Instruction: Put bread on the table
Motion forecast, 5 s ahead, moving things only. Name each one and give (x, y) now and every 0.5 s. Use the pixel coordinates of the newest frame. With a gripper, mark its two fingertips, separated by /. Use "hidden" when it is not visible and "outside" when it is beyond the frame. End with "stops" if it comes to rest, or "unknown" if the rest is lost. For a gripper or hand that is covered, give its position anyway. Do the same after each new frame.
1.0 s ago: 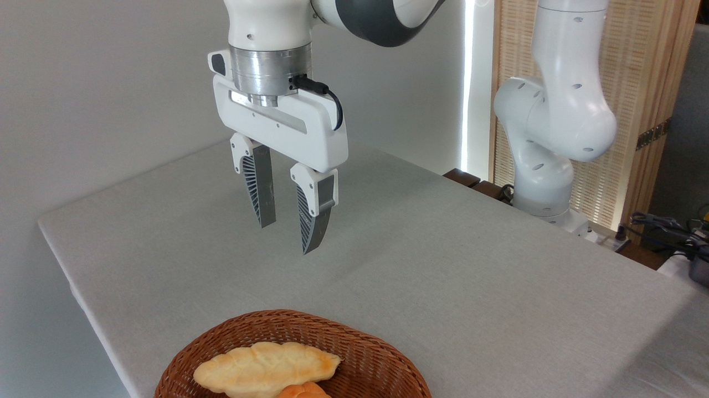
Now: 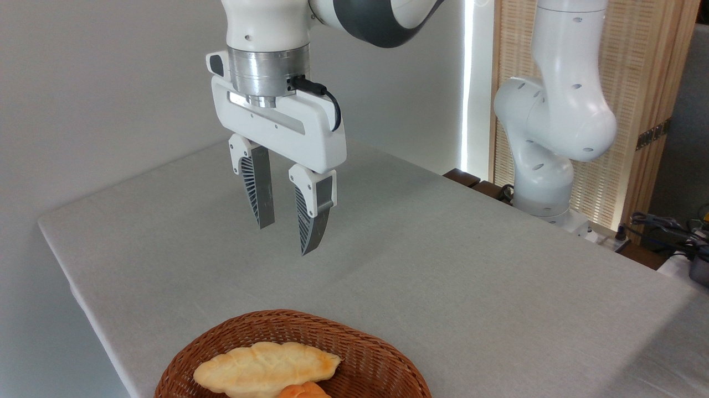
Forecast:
orange twisted bread roll: (305, 397) (305, 397) (305, 397) (305, 397) (305, 397) (305, 397) (305, 397) (306, 397) (307, 397) (298, 397) (288, 380)
robot gripper: (263, 229)/(304, 255) (263, 229)/(304, 255) (263, 229)/(304, 256) (264, 231)/(306, 258) (261, 284)/(311, 316) (271, 356)/(328, 391) (278, 397)/(335, 397) (281, 397)/(337, 397) (287, 397)/(330, 397) (280, 397)/(323, 397) (274, 365)/(302, 384)

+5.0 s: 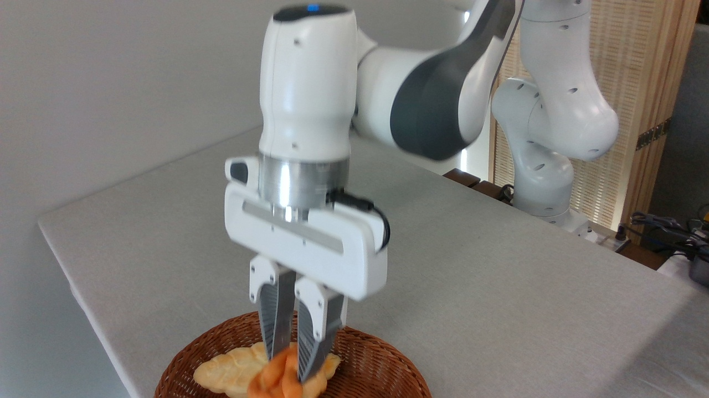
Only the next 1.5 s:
orange twisted bread roll: (288, 380) (292, 291) (312, 268) (317, 272)
robot gripper: (274, 365)/(302, 384) (281, 274)/(303, 291) (298, 254)/(318, 270) (302, 260)/(323, 275)

